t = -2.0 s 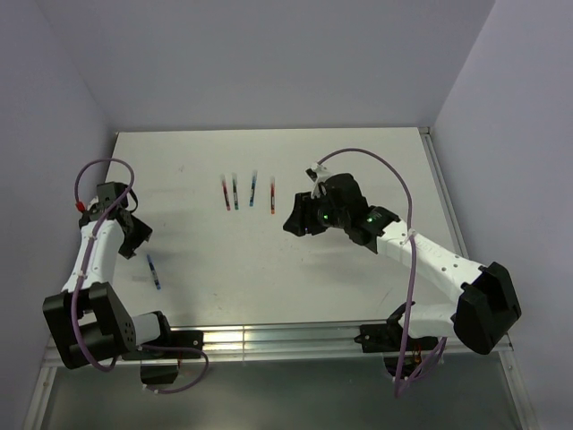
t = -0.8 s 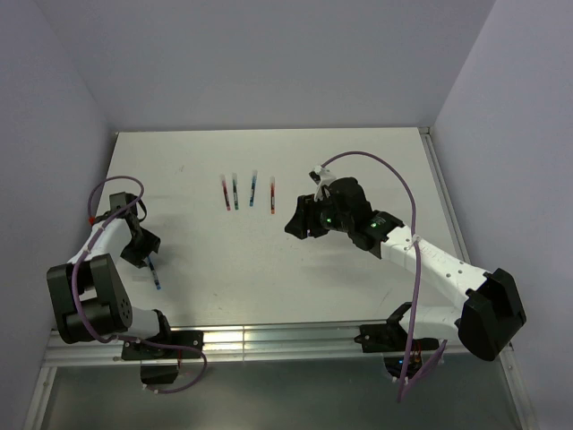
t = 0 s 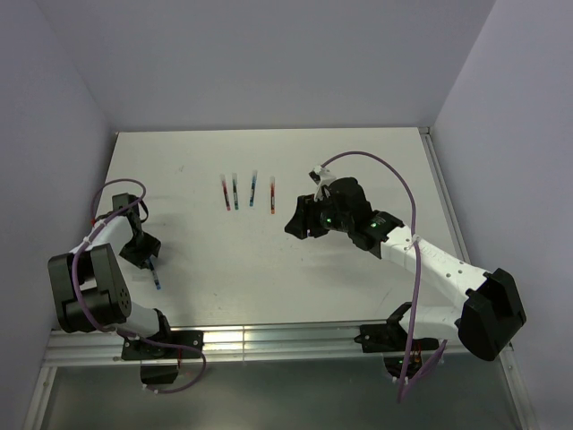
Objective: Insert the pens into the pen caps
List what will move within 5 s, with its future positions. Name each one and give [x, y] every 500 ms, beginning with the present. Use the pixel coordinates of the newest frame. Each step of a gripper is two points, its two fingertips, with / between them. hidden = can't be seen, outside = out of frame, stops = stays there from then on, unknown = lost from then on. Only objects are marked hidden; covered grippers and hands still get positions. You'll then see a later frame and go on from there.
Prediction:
blue pen: [153, 271] [160, 268] [174, 259] [224, 207] [244, 198] [260, 194] [267, 196] [269, 197] [273, 198] [285, 225] [292, 227]
robot's left gripper: [145, 267]/[154, 256] [148, 264]/[150, 261] [164, 251]/[165, 250] [220, 190]/[221, 190] [241, 185]/[242, 184] [253, 178]/[253, 177] [263, 181]/[264, 180] [262, 182]/[266, 179] [224, 187]/[233, 178] [150, 235]/[157, 219] [139, 276]/[145, 258]
robot's right gripper: [285, 228]/[298, 225] [285, 228]/[298, 225] [280, 232]/[292, 227] [260, 218]/[269, 215] [252, 200]/[262, 198] [253, 203]/[264, 201] [257, 205]/[261, 204] [262, 204]/[263, 204] [265, 204]/[266, 204] [280, 237]/[281, 237] [285, 234]/[286, 234]

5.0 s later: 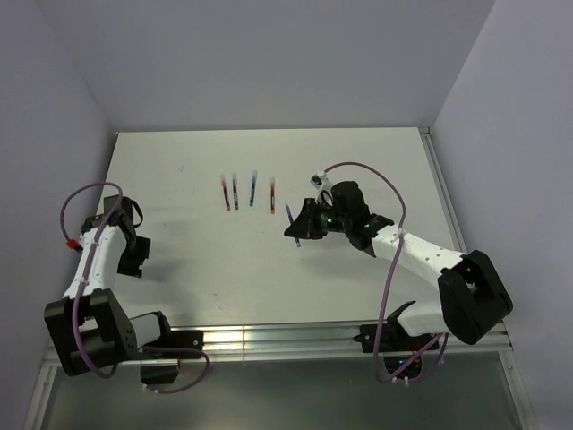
blue pen: [293, 226] [293, 226] [293, 227] [292, 227] [292, 227] [292, 227] [292, 228] [283, 216] [271, 205] [263, 202] [255, 199]
clear pen cap: [140, 279] [140, 279] [140, 279] [140, 279] [140, 277] [142, 273] [172, 244] [212, 197] [230, 172] [234, 166] [238, 161]
robot's left gripper: [138, 277]/[143, 259] [134, 284]/[138, 266] [137, 287]/[140, 271] [135, 287]/[138, 271] [136, 283]/[137, 273] [136, 278]/[137, 275] [165, 247]/[167, 244] [216, 197]/[218, 194] [231, 169]/[233, 167] [235, 161]/[235, 159] [238, 159]/[238, 157]
robot's right gripper: [285, 233]/[286, 233] [285, 234]/[287, 234] [285, 234]/[286, 234] [285, 234]/[286, 234] [284, 235]/[285, 235] [284, 235]/[285, 235] [284, 235]/[285, 235] [278, 227]/[279, 227] [262, 217]/[263, 217] [249, 214]/[250, 213] [248, 209]/[249, 209]

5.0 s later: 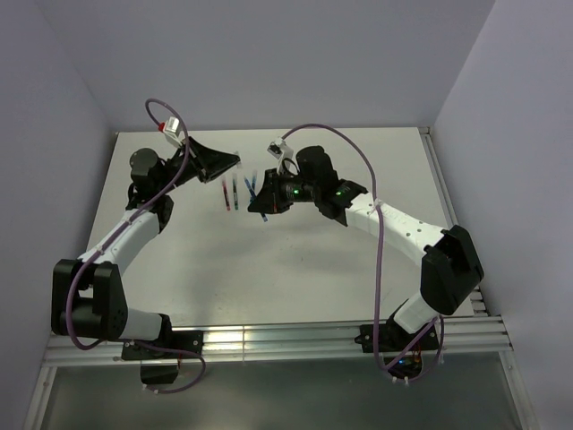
clear pen cap: [238, 160] [243, 164] [245, 166] [248, 167] [248, 167] [249, 166] [250, 167] [250, 160] [251, 162] stops
robot's left gripper: [237, 158]/[238, 157] [242, 162]/[243, 160] [244, 163]/[244, 162] [247, 165]/[247, 164] [247, 165]/[248, 164] [247, 163]/[248, 162] [248, 165]/[249, 163] [248, 158]/[248, 156] [248, 159]/[249, 157] [250, 160]/[251, 159] [252, 162]/[253, 160]

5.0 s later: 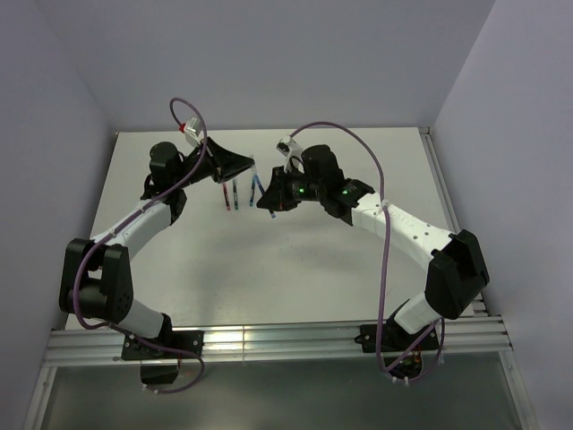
blue pen: [264, 195] [266, 194] [267, 192] [270, 190] [273, 192] [273, 189] [273, 183] [274, 174] [275, 163] [269, 167] [267, 170]
clear pen cap: [253, 164] [256, 165] [259, 167] [260, 166] [262, 168] [262, 166] [261, 158] [264, 147] [267, 136] [261, 138] [257, 140]
robot's left gripper: [252, 162]/[253, 160] [254, 163]/[255, 161] [258, 165]/[259, 163] [259, 164]/[260, 163] [262, 167]/[263, 166] [261, 165]/[263, 164] [259, 156]/[261, 156] [260, 157]/[266, 160] [251, 140]/[261, 147] [252, 125]/[257, 139] [257, 131]/[258, 145]
robot's right gripper: [258, 204]/[259, 204] [259, 202]/[261, 202] [261, 202]/[262, 202] [262, 198]/[264, 198] [266, 200]/[268, 200] [268, 197]/[269, 196] [266, 189]/[268, 188] [274, 163]/[275, 162] [268, 165]/[269, 164] [256, 178]/[257, 177] [253, 180]/[254, 178]

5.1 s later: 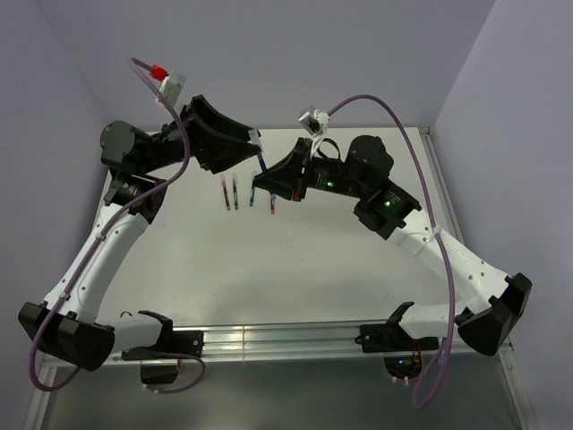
blue pen: [266, 170] [265, 170] [265, 169] [266, 166] [269, 164] [271, 166] [272, 168] [272, 169] [273, 175] [274, 181] [278, 186]
clear pen cap: [256, 141] [255, 141] [256, 141] [257, 139] [260, 138] [262, 140] [263, 142] [264, 145] [266, 151] [269, 158] [275, 164]
robot's left gripper: [258, 131]/[259, 145] [260, 135]/[260, 139] [261, 137]/[262, 139] [261, 132]/[262, 133] [263, 132]/[265, 132] [265, 136]/[267, 136] [266, 139]/[268, 139] [267, 143]/[269, 143] [271, 146]/[273, 146] [272, 150]/[274, 150] [267, 136]/[270, 135]
robot's right gripper: [253, 180]/[254, 179] [252, 181]/[253, 179] [253, 180]/[254, 179] [256, 173]/[257, 172] [261, 170]/[263, 169] [265, 172]/[267, 171] [268, 173]/[270, 172] [269, 175]/[271, 174] [269, 180]/[270, 179] [269, 155]/[280, 150] [288, 162]/[304, 157]

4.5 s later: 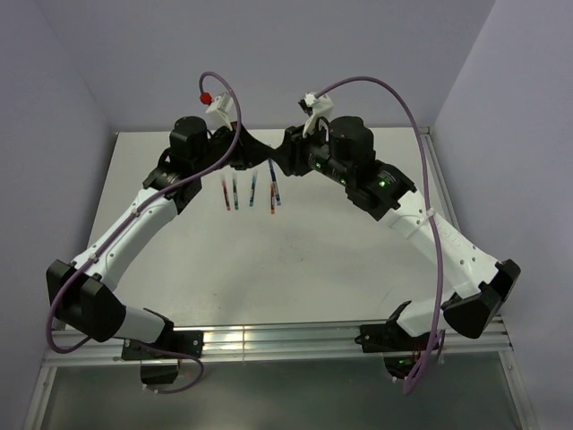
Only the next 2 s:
blue pen: [274, 181] [279, 186] [284, 191] [288, 196] [293, 199]
clear pen cap: [269, 158] [275, 165] [282, 172] [290, 178] [300, 183]
robot's left gripper: [272, 150]/[274, 150] [268, 139]/[271, 138] [285, 167]/[288, 167] [285, 179]/[291, 179] [283, 173]/[294, 172]
robot's right gripper: [270, 154]/[281, 148] [289, 163]/[306, 157] [300, 165]/[318, 162] [302, 164]/[320, 162] [299, 164]/[325, 161]

